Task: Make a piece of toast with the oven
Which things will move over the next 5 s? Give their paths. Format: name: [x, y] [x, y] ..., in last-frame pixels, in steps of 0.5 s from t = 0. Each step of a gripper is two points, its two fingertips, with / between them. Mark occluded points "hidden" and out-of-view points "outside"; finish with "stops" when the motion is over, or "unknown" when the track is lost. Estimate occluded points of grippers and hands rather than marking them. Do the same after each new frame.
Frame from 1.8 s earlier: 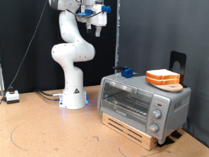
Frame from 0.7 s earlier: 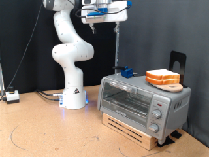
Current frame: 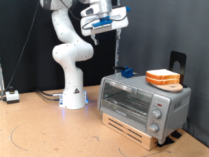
glass oven door with handle: [125, 102] [125, 102] [125, 102] [125, 102] [125, 102] [125, 103] [125, 103] [123, 104] [121, 106] [116, 115] [111, 127]
gripper: [99, 44]/[116, 40] [95, 59]/[111, 55] [96, 63]/[112, 58] [99, 69]/[112, 63] [99, 73]/[112, 65] [102, 83]/[114, 76] [102, 89]/[115, 82] [97, 90]/[111, 84] [90, 94]/[105, 88] [83, 101]/[100, 96] [79, 108]/[96, 103]

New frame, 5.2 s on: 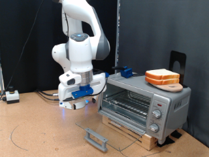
gripper: [75, 108]/[93, 103] [66, 106]/[84, 100] [82, 94]/[97, 83] [92, 77]/[105, 64] [106, 69]/[115, 55] [123, 54]/[122, 41] [127, 50]/[122, 40] [129, 44]/[120, 39] [125, 44]/[116, 41] [126, 51]/[116, 49] [128, 65]/[118, 61]

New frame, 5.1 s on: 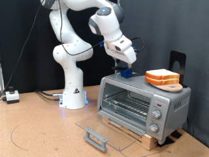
gripper: [129, 67]/[119, 63] [132, 72]/[121, 67] [133, 73]/[122, 69] [133, 73]/[122, 69] [132, 74]/[121, 70] [129, 74]/[123, 71] [129, 74]/[123, 72] [130, 75]/[121, 71] [131, 76]/[121, 71] [132, 76]/[122, 71] [129, 75]/[124, 72]

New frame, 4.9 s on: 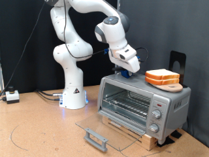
spatula with blue grip block: [127, 72] [128, 67] [129, 62] [123, 62] [110, 65] [99, 68] [89, 72] [93, 72] [99, 72] [108, 74] [119, 74]
gripper: [130, 75]/[124, 72] [129, 74]/[124, 71] [131, 62]/[126, 60] [126, 65]/[122, 63] [115, 67]/[112, 65] [102, 70]/[100, 69] [86, 75]/[84, 74] [93, 75]/[90, 74] [100, 74]/[97, 73] [108, 76]/[104, 75] [119, 76]/[116, 75]

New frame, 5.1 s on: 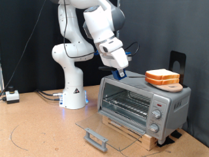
spatula with blue grip block: [121, 74] [124, 74] [126, 74] [129, 74] [132, 74] [135, 74] [138, 73] [141, 72] [136, 72] [129, 72] [117, 73]
slice of bread: [162, 74] [163, 74] [164, 74] [163, 74] [162, 74] [161, 74] [162, 72] [162, 70] [158, 69] [152, 68] [140, 69]
gripper: [121, 76]/[117, 75] [127, 77]/[122, 75] [128, 77]/[124, 75] [127, 77]/[123, 75] [129, 78]/[125, 76] [134, 76]/[130, 75] [138, 76]/[134, 74] [141, 75]/[137, 73] [138, 73]/[134, 71] [134, 73]/[130, 71] [115, 76]/[112, 74]

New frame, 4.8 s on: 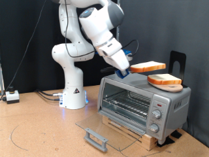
spatula with blue grip block: [125, 72] [105, 75] [95, 78] [74, 80] [71, 87] [70, 97] [78, 106] [93, 104] [106, 100] [113, 97] [110, 96]
slice of bread: [148, 67] [128, 72] [118, 73] [100, 76] [97, 84] [95, 95] [101, 103] [114, 102] [126, 99] [131, 98] [127, 97]
gripper: [124, 74]/[121, 72] [104, 78]/[101, 75] [94, 80]/[91, 77] [73, 83]/[72, 80] [68, 88]/[67, 84] [69, 101]/[67, 97] [75, 110]/[73, 106] [92, 108]/[88, 104] [107, 103]/[102, 99] [115, 100]/[110, 98] [112, 99]/[107, 96]

